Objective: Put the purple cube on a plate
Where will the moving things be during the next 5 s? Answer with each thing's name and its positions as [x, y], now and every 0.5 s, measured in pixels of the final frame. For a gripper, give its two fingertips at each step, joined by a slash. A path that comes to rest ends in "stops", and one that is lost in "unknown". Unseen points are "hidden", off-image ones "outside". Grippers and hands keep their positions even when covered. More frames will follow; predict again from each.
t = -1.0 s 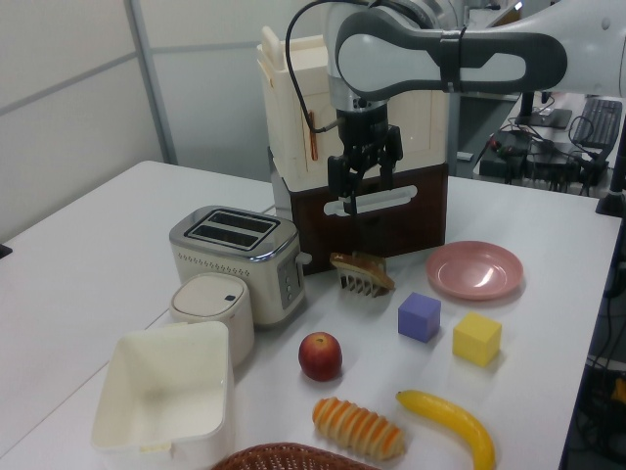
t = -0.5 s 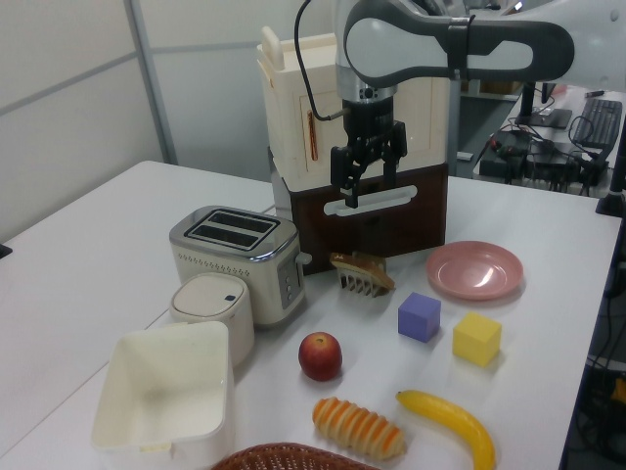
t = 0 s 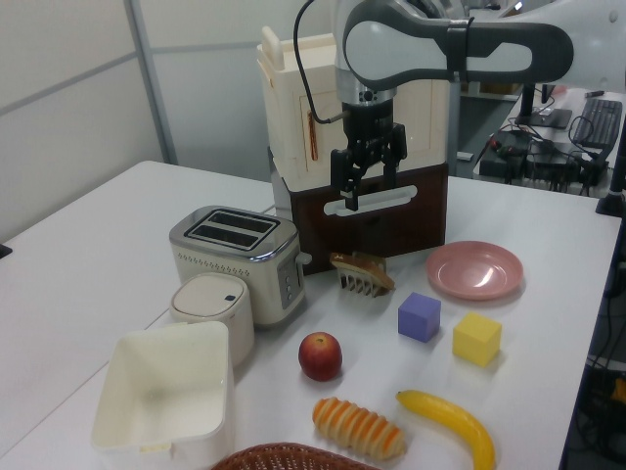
gripper: [389, 188]/[354, 208] [396, 191]/[361, 212] [426, 210]/[393, 232] [444, 240]/[411, 260] [446, 264]/[415, 285] [447, 277]/[416, 299] [440, 269]/[410, 290] [441, 282]/[411, 303] [432, 294]/[404, 317] [424, 300]/[404, 318] [425, 298]/[409, 312]

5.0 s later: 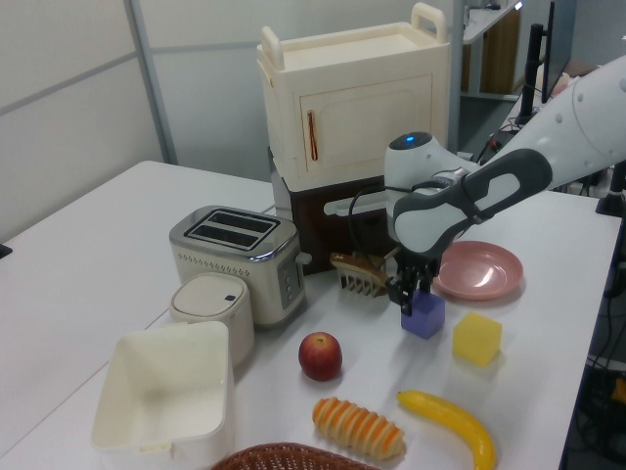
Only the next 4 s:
purple cube: [424, 313] [442, 268] [472, 249] [470, 244] [469, 250] [466, 256] stops
gripper: [424, 299]/[408, 313] [443, 252]/[425, 264] [482, 234]/[461, 244] [477, 231]/[456, 240] [477, 235]/[457, 244] [484, 232]/[450, 248] [455, 229]/[423, 247] [414, 193]/[378, 213] [391, 209]/[354, 231]

